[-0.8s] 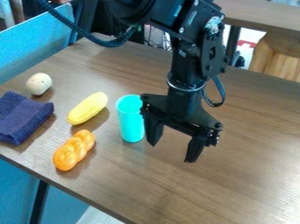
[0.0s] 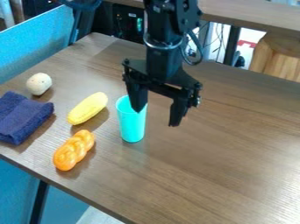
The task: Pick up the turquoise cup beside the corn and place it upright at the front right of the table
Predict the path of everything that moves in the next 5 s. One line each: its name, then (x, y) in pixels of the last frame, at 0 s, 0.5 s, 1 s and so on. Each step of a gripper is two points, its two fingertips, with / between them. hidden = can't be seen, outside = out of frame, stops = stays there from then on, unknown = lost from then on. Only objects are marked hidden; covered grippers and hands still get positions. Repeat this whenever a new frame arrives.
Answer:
turquoise cup: (131, 118) (131, 118) (131, 118) (131, 118) (131, 118) (131, 118) (131, 119) (135, 114) (158, 103) (181, 122) (205, 140)
black robot gripper: (138, 111)/(174, 125) (133, 110)/(167, 124) (128, 109)/(159, 123) (122, 107)/(152, 122) (126, 111)/(150, 122) (131, 115)/(148, 123) (135, 120)/(146, 124) (142, 117)/(147, 119) (167, 107)/(172, 109) (190, 127)/(196, 130) (214, 148)/(220, 150)

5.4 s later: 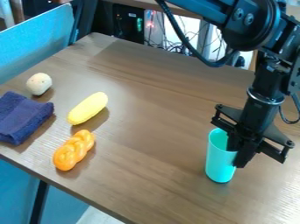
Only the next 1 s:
black robot gripper: (233, 164)/(239, 166) (219, 160)/(244, 172) (197, 133)/(237, 150)

